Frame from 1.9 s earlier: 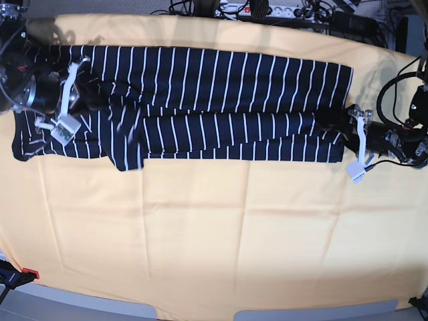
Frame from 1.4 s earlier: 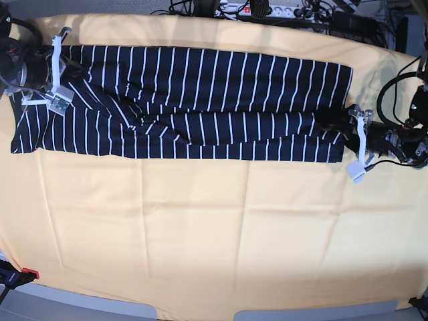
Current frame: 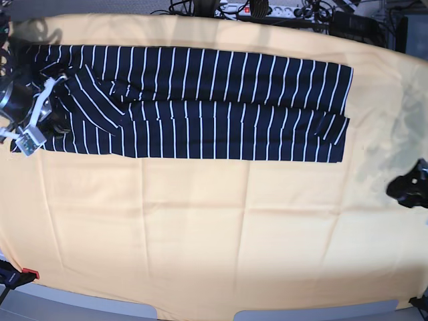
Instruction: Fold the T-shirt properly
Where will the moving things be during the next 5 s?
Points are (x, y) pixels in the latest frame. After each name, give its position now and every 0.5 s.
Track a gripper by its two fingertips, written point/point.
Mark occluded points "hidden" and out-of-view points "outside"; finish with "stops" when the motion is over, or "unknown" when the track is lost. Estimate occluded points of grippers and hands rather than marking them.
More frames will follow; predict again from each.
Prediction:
navy striped T-shirt: (179, 104) (179, 104) (179, 104) (179, 104) (189, 108) (204, 112) (173, 109) (156, 110) (152, 110) stops
robot's left gripper: (399, 201)/(388, 192) (393, 149)/(383, 147) (340, 126)/(333, 126) (302, 118)/(298, 115) (334, 145)/(333, 144) (358, 146)/(357, 145) (288, 145)/(287, 143) (221, 137)/(220, 135) (200, 144)/(196, 139) (218, 169)/(209, 154) (198, 136)/(184, 120)
robot's right gripper: (72, 131)/(67, 136) (81, 110)/(80, 110) (80, 111)/(80, 112) (81, 116)/(81, 117) (89, 117)/(83, 120) (93, 120)/(86, 124) (93, 116)/(87, 120) stops

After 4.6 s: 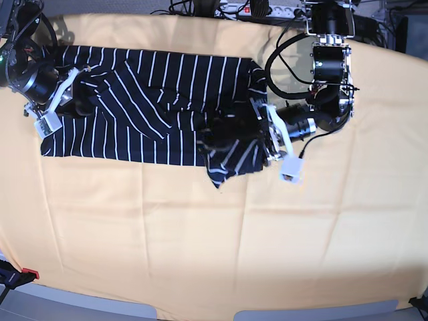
robot's left gripper: (213, 158)/(205, 142) (202, 145)/(187, 130) (204, 149)/(190, 134) (212, 143)/(197, 126) (201, 153)/(187, 133) (193, 150)/(185, 139) (189, 145)/(189, 144) (197, 156)/(179, 132) (220, 164)/(200, 136) (286, 183)/(261, 161) (279, 157)/(258, 131)
robot's right gripper: (93, 116)/(87, 119) (95, 116)/(89, 120) (96, 116)/(90, 120) (97, 114)/(92, 117) (97, 113)/(92, 117) (99, 111)/(94, 115) (100, 111)/(94, 115) (100, 111)/(94, 115) (100, 110)/(94, 113) (100, 110)/(94, 113) (104, 112)/(99, 116)

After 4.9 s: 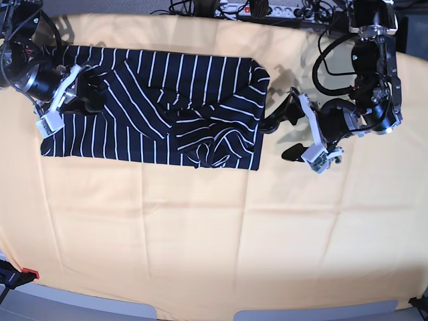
robot's left gripper: (284, 156)/(262, 131) (255, 151)/(236, 121) (261, 164)/(240, 135) (270, 178)/(246, 152) (242, 169)/(238, 163) (243, 170)/(235, 158) (219, 157)/(219, 157) (309, 208)/(290, 196) (267, 176)/(242, 159) (234, 177)/(231, 174) (227, 168)/(227, 168)

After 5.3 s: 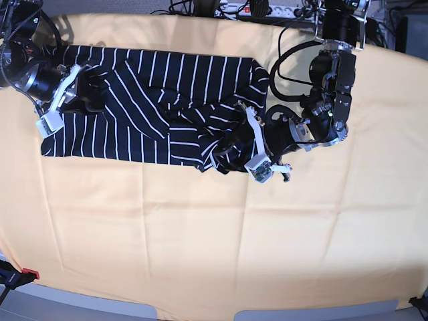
navy striped T-shirt: (152, 109) (152, 109) (151, 108) (151, 108) (151, 108) (151, 108) (151, 108) (136, 109) (120, 110) (103, 111) (130, 111)
robot's left gripper: (227, 167)/(217, 154) (222, 161)/(222, 161) (193, 137)/(192, 137) (183, 104)/(183, 104) (158, 84)/(156, 72) (178, 114)/(178, 114) (252, 131)/(252, 131) (284, 144)/(284, 144) (322, 174)/(321, 174) (336, 170)/(336, 170) (331, 153)/(331, 153)
robot's right gripper: (105, 111)/(99, 115) (105, 111)/(99, 115) (105, 111)/(99, 115) (105, 111)/(99, 115) (105, 111)/(99, 115) (83, 148)/(72, 155) (42, 116)/(27, 115) (80, 99)/(70, 99) (75, 109)/(72, 109) (27, 125)/(23, 126) (111, 114)/(107, 117)

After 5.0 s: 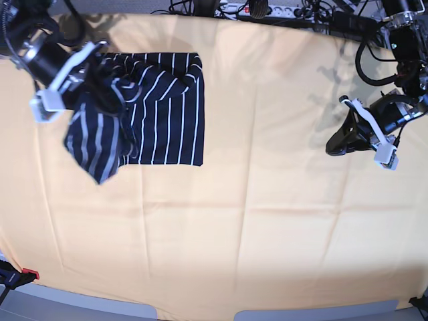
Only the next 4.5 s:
navy striped T-shirt: (132, 111) (167, 118) (201, 105) (200, 105) (198, 105) (197, 104) (195, 127) (193, 135) (195, 130) (195, 130)
robot's left gripper: (331, 153)/(330, 153) (326, 150)/(326, 150) (326, 155)/(320, 148) (270, 111)/(270, 111) (210, 51)/(210, 51) (220, 68)/(219, 67) (238, 140)/(238, 139) (230, 200)/(229, 199) (236, 190)/(236, 189) (219, 116)/(219, 116)
robot's right gripper: (119, 114)/(115, 118) (201, 120)/(197, 124) (238, 112)/(217, 143) (161, 168)/(160, 169) (155, 174)/(154, 175) (152, 157)/(152, 158) (143, 129)/(142, 130) (150, 88)/(149, 88) (131, 88)/(130, 89) (150, 95)/(150, 96)

